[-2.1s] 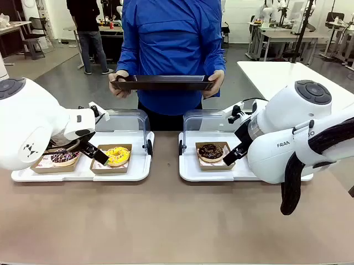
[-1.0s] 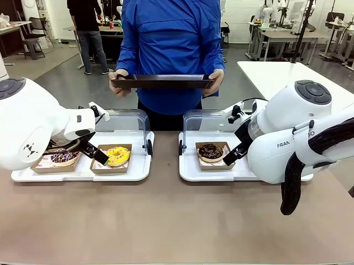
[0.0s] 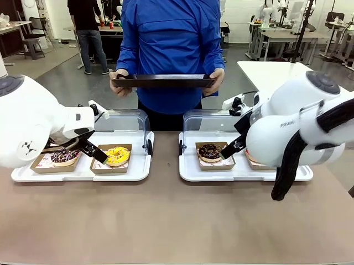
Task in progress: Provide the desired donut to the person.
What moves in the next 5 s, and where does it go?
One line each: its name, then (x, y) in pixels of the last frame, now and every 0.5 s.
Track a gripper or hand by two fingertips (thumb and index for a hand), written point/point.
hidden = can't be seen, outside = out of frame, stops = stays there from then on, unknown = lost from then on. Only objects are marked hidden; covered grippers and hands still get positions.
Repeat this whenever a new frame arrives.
black serving tray: (163, 81) (164, 81) (164, 81) (164, 82) (164, 82) (164, 82) (164, 82) (156, 83) (145, 83) stops
hand on the left: (112, 76)/(120, 91) (112, 76)/(120, 91) (113, 77)/(121, 92) (113, 77)/(121, 92) (113, 77)/(121, 92) (114, 78)/(122, 92) (116, 79)/(125, 90) (107, 81)/(117, 84) (97, 79)/(108, 82) (97, 80)/(108, 83) (99, 82)/(110, 83)
hand on the right: (210, 76)/(206, 92) (211, 76)/(207, 92) (211, 77)/(207, 92) (212, 77)/(207, 93) (212, 77)/(207, 93) (211, 77)/(207, 93) (210, 78)/(206, 93) (200, 82)/(203, 94) (193, 83)/(200, 99) (191, 86)/(202, 101) (191, 89)/(207, 103)
robot's left gripper: (105, 162)/(88, 150) (67, 144)/(56, 133) (11, 128)/(7, 115) outside outside stops
robot's right gripper: (241, 145)/(223, 156) (286, 120)/(277, 134) (305, 118)/(300, 133) (297, 115)/(292, 128) (298, 110)/(292, 124) stops

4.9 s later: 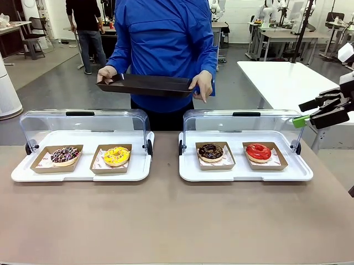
hand on the right: (189, 88)/(205, 103) (197, 89)/(213, 103) (198, 91)/(215, 103) (198, 91)/(215, 102) (198, 91)/(215, 101) (200, 95)/(215, 101) (199, 96)/(213, 102) (200, 97)/(213, 102) (201, 98)/(215, 104) stops
robot's right gripper: (300, 110)/(294, 124) (300, 110)/(294, 124) (300, 110)/(294, 124) (300, 110)/(294, 124) (300, 110)/(294, 124) (286, 110)/(281, 126) (227, 138)/(227, 159) (223, 147)/(225, 169) (221, 149)/(224, 171) (226, 156)/(231, 177) (225, 156)/(231, 176)

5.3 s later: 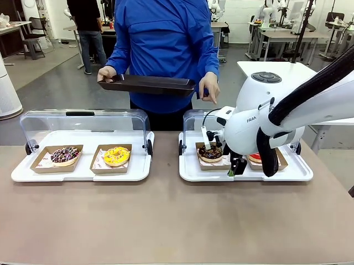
chocolate donut in cardboard box: (215, 156) (215, 156) (213, 155) (214, 154) (220, 141) (222, 134) stops
black serving tray: (147, 85) (147, 85) (147, 85) (148, 86) (147, 86) (147, 86) (150, 87) (155, 88) (160, 90) (166, 95) (170, 101)
hand on the left: (99, 81)/(110, 82) (99, 81)/(110, 82) (99, 81)/(110, 83) (99, 82)/(110, 83) (99, 82)/(109, 83) (98, 82)/(109, 83) (100, 83)/(110, 86) (103, 86)/(113, 90) (106, 89)/(115, 94) (108, 93)/(117, 99) (109, 96)/(119, 104)
hand on the right: (201, 98)/(216, 104) (201, 98)/(216, 104) (201, 98)/(216, 104) (202, 98)/(217, 104) (201, 98)/(216, 104) (201, 98)/(216, 103) (204, 95)/(215, 101) (207, 89)/(213, 98) (211, 83)/(212, 95) (218, 85)/(217, 99) (225, 91)/(223, 106)
robot's right gripper: (226, 160)/(229, 173) (227, 163)/(229, 170) (225, 168)/(225, 168) (229, 164)/(229, 164) (239, 159)/(239, 159) (245, 151)/(245, 152) stops

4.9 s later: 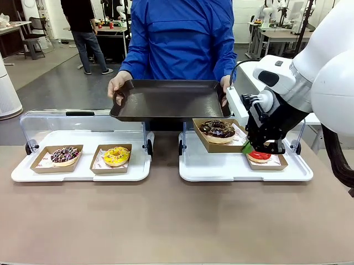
chocolate donut in cardboard box: (221, 134) (220, 132) (212, 114) (192, 84) (175, 77) (168, 78) (167, 79) (164, 84) (173, 86) (188, 93) (190, 96)
robot's right gripper: (244, 151)/(245, 152) (244, 151)/(245, 152) (234, 131)/(234, 132) (210, 92)/(211, 92) (186, 90)/(186, 90) (184, 89)/(184, 90) (184, 91)/(184, 91) (177, 94)/(177, 94) (187, 95)/(187, 95) (201, 102)/(201, 102) (202, 91)/(203, 106)

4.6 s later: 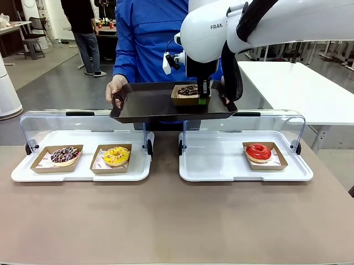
chocolate donut in cardboard box: (190, 94) (190, 96) (189, 96) (187, 95) (185, 94) (181, 90) (176, 90) (176, 88) (180, 84) (181, 82) (177, 83)
black serving tray: (174, 102) (173, 102) (172, 101) (170, 101) (168, 99) (164, 94) (159, 93) (159, 91) (162, 87) (162, 85) (159, 86)
hand on the left: (108, 100)/(119, 107) (107, 100)/(118, 107) (107, 99)/(117, 106) (106, 98)/(116, 105) (105, 97)/(115, 103) (104, 91)/(114, 98) (107, 88)/(110, 95) (111, 81)/(111, 90) (116, 77)/(113, 86) (120, 77)/(114, 84) (119, 78)/(113, 84)
hand on the right: (228, 89)/(227, 103) (227, 90)/(226, 104) (225, 90)/(225, 103) (223, 90)/(223, 103) (220, 89)/(220, 102) (214, 82)/(215, 97) (201, 85)/(208, 96) (195, 85)/(206, 94) (198, 81)/(210, 91) (200, 78)/(212, 89) (196, 79)/(209, 92)
robot's right gripper: (202, 100)/(202, 105) (202, 90)/(203, 105) (201, 90)/(204, 106) (200, 91)/(205, 107) (199, 89)/(204, 105) (199, 89)/(204, 105) (230, 83)/(229, 99) (289, 87)/(281, 104) (299, 90)/(286, 111) (294, 95)/(283, 116) (295, 97)/(284, 116)

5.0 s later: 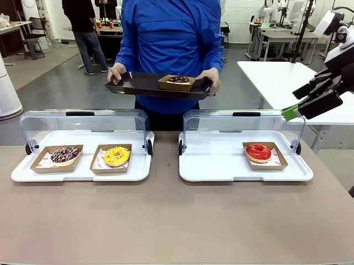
chocolate donut in cardboard box: (177, 83) (180, 84) (181, 85) (173, 86) (162, 86) (159, 86) (164, 86) (172, 85) stops
black serving tray: (159, 86) (163, 87) (164, 88) (156, 88) (144, 88) (141, 88) (146, 88) (154, 87) stops
hand on the left: (119, 78)/(113, 84) (124, 81)/(118, 86) (126, 81)/(121, 87) (119, 79)/(113, 85) (110, 79)/(103, 84) (107, 79)/(100, 84) (111, 79)/(105, 85) (120, 78)/(113, 84) stops
hand on the right: (196, 79)/(209, 92) (197, 81)/(211, 93) (199, 81)/(211, 93) (220, 89)/(233, 95) (240, 100)/(256, 106) (243, 103)/(260, 109) stops
robot's right gripper: (295, 97)/(284, 116) (300, 88)/(287, 105) (303, 79)/(288, 96) (303, 78)/(288, 95) (303, 78)/(288, 95) (303, 78)/(288, 95) (303, 78)/(288, 95) (305, 79)/(291, 98) (316, 111)/(331, 140) (294, 114)/(309, 143) (290, 131)/(303, 155)

